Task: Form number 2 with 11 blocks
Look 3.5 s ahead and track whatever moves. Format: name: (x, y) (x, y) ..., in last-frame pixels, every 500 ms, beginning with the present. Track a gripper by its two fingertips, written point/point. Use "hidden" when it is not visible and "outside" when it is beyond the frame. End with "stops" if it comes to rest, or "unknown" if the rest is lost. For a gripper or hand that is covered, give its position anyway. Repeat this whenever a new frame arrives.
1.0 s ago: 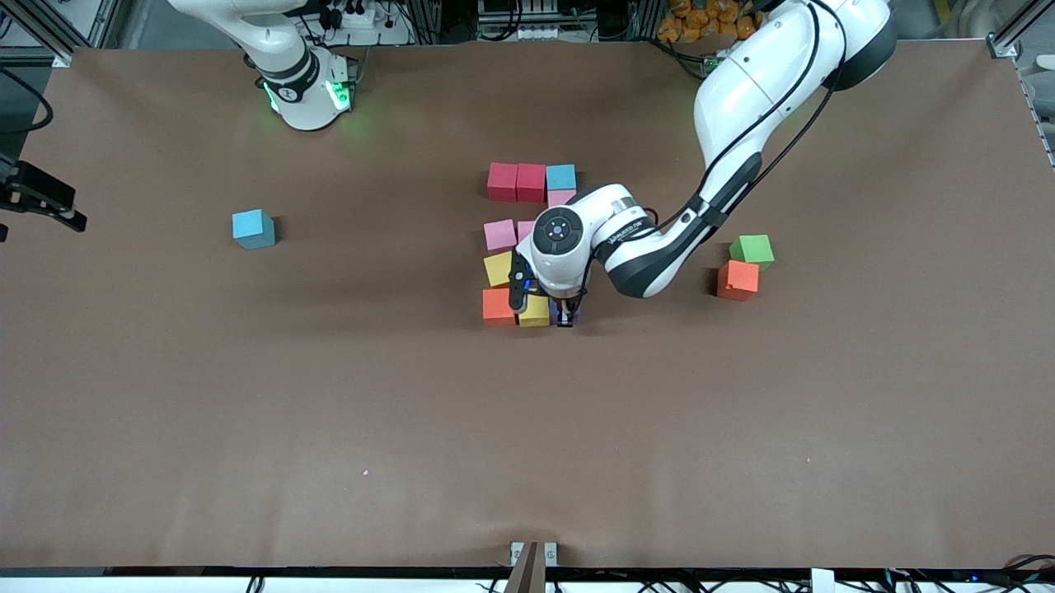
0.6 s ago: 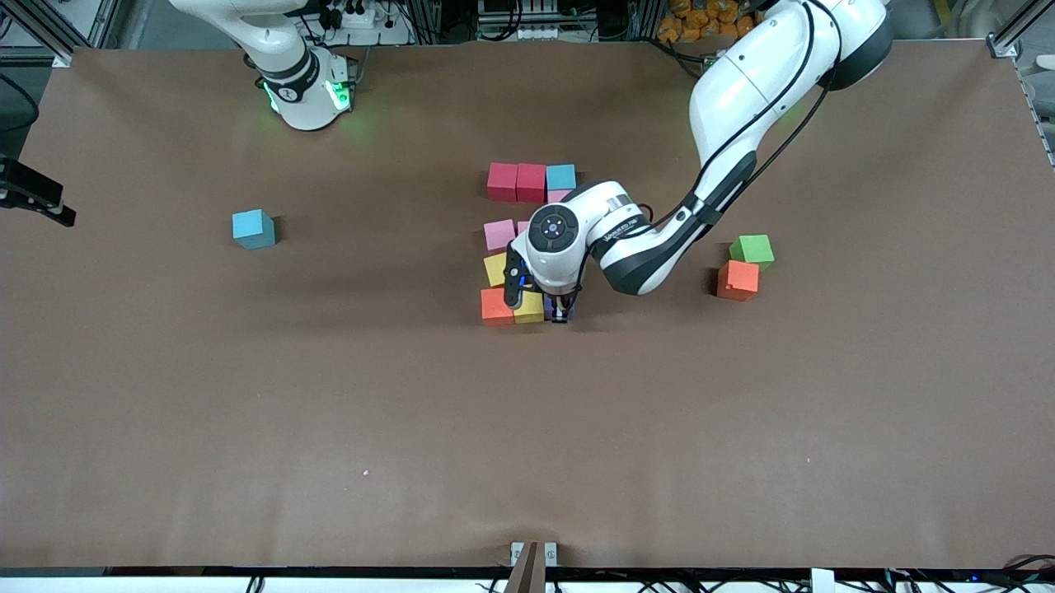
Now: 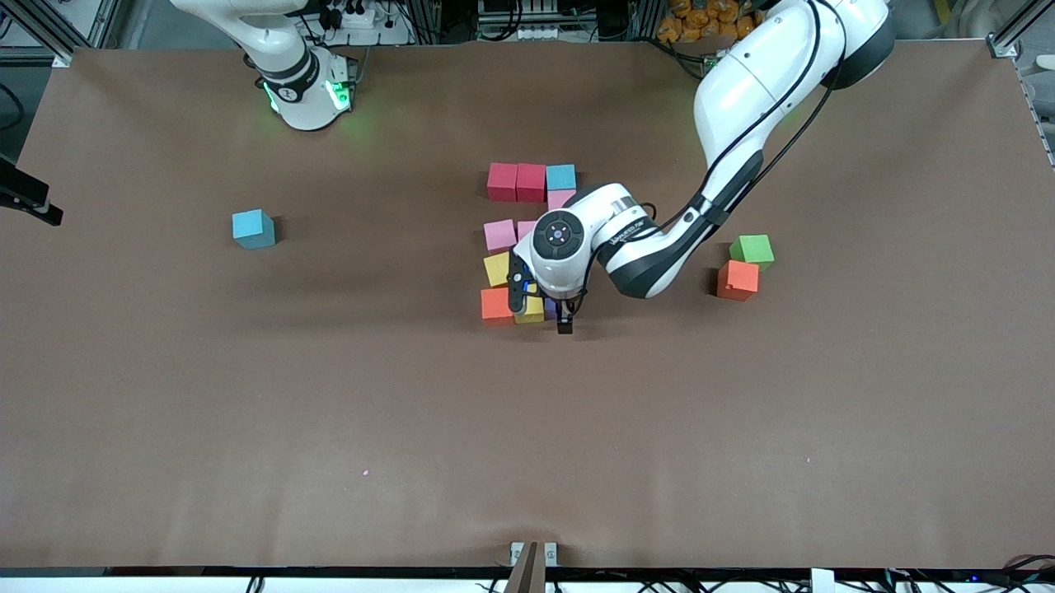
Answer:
robot's left gripper: (566, 280)/(567, 322) (584, 265)/(591, 311) (688, 277)/(717, 326) (807, 279)/(862, 320) (867, 262)/(941, 289) (904, 234)/(986, 246) (922, 210)/(1006, 213) (908, 209)/(982, 209)
robot's right gripper: outside/(59, 220) outside/(49, 219) (8, 228)/(79, 219) (11, 226)/(83, 216) stops

